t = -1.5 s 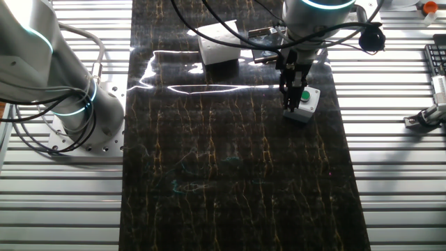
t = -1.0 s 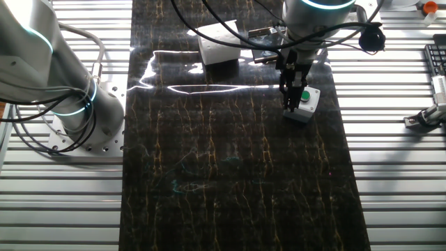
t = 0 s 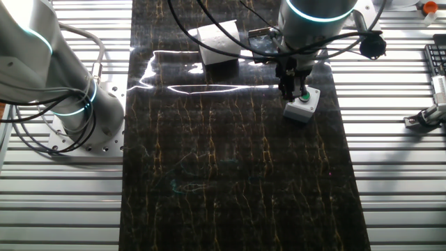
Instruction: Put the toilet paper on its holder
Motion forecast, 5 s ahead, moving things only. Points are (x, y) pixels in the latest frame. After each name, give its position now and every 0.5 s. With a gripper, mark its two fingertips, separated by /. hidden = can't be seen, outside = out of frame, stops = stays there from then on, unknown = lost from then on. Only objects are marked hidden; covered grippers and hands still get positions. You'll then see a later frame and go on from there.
gripper: (282, 81)/(286, 101) (284, 91)/(284, 92) (284, 91)/(284, 91) (284, 91)/(284, 91) (284, 91)/(284, 91) (284, 91)/(284, 91) (283, 90)/(283, 90) (281, 78)/(281, 78) stops

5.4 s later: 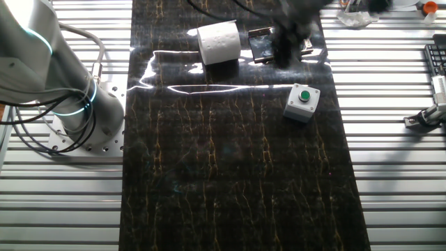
gripper: (273, 62)/(273, 62) (244, 35)/(246, 44) (230, 22)/(235, 41) (230, 23)/(236, 41) (232, 23)/(237, 41) (214, 14)/(221, 36) (210, 15)/(217, 42) (216, 22)/(224, 44) (223, 21)/(232, 42) stops

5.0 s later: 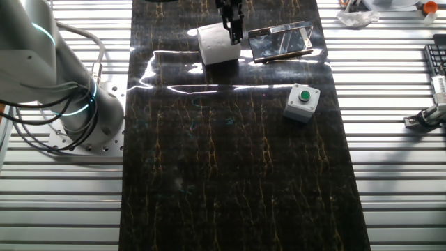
white toilet paper roll: (219, 43) (219, 43) (219, 43) (219, 43) (219, 43) (219, 43) (223, 42) (228, 40) (234, 37) (238, 36) (240, 34)
gripper: (223, 18)/(234, 43) (222, 17)/(235, 44) (222, 18)/(236, 44) (222, 18)/(235, 45) (217, 24)/(230, 51) (217, 27)/(229, 54) (222, 28)/(230, 50) (229, 25)/(238, 46) (234, 23)/(242, 43) (238, 23)/(246, 43) (239, 22)/(248, 42)

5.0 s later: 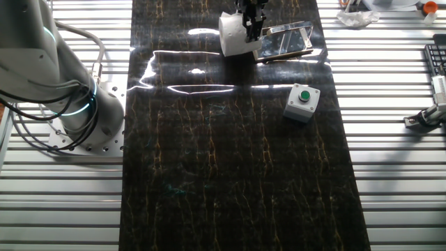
white toilet paper roll: (240, 34) (240, 34) (240, 34) (240, 34) (246, 35) (256, 37) (267, 36) (277, 31) (285, 28) (289, 28) (292, 27)
gripper: (239, 22)/(248, 42) (240, 22)/(248, 42) (240, 21)/(248, 41) (240, 21)/(248, 42) (243, 23)/(251, 43) (255, 25)/(264, 45) (266, 22)/(276, 42) (276, 18)/(286, 38) (284, 15)/(294, 35) (287, 15)/(298, 34) (289, 14)/(300, 32)

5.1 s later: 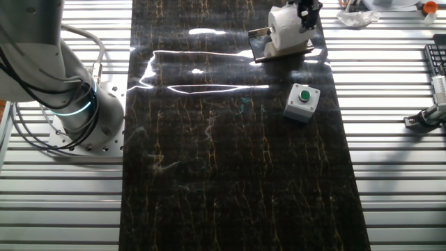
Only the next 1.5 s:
gripper: (289, 14)/(300, 32) (287, 12)/(302, 33) (284, 7)/(302, 32) outside/(280, 18)

